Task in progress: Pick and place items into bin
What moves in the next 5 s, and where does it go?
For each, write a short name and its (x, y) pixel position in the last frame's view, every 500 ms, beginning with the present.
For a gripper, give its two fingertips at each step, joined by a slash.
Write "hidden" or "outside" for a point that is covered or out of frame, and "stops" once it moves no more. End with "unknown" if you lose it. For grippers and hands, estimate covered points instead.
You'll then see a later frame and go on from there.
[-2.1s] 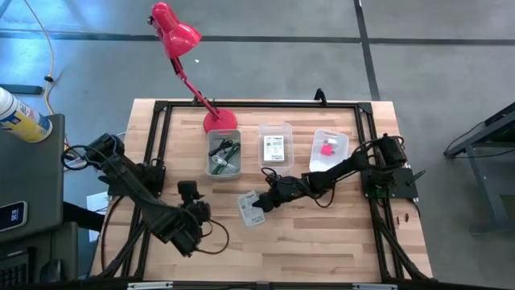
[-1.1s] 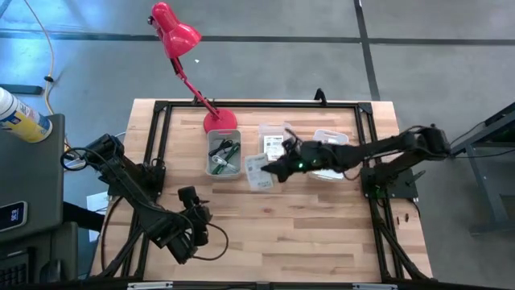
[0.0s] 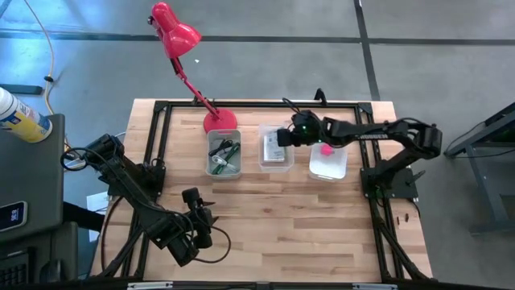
robot's left gripper: (215, 203)/(218, 216) (217, 200)/(220, 212) (218, 199)/(222, 211) (218, 200)/(222, 212) (223, 194)/(226, 206) (232, 169)/(234, 180) (230, 139)/(237, 150) (241, 141)/(245, 154) (222, 133)/(227, 145) (198, 142)/(204, 153) (201, 142)/(205, 154)
robot's right gripper: (277, 140)/(278, 140) (280, 140)/(282, 140) (278, 140)/(283, 140) (278, 142)/(283, 141) (284, 132)/(287, 130) (312, 129)/(315, 123) (336, 134)/(337, 126) (344, 143)/(344, 136) (353, 145)/(352, 137) (344, 149)/(343, 141) (346, 148)/(345, 140)

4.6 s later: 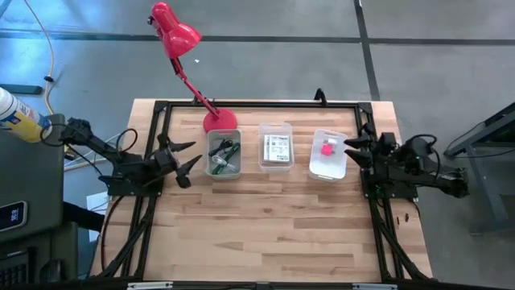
robot's left gripper: (197, 143)/(202, 154) (201, 141)/(205, 152) (190, 133)/(196, 145) (189, 134)/(194, 145) (189, 134)/(195, 146) (190, 136)/(196, 147) (199, 149)/(201, 161) (202, 165)/(202, 178) (202, 175)/(199, 188) stops
robot's right gripper: (344, 149)/(342, 142) (347, 151)/(345, 142) (350, 149)/(348, 141) (348, 154)/(346, 146) (341, 151)/(340, 143) (332, 156)/(330, 148) (326, 166)/(324, 158) (324, 170)/(322, 162) stops

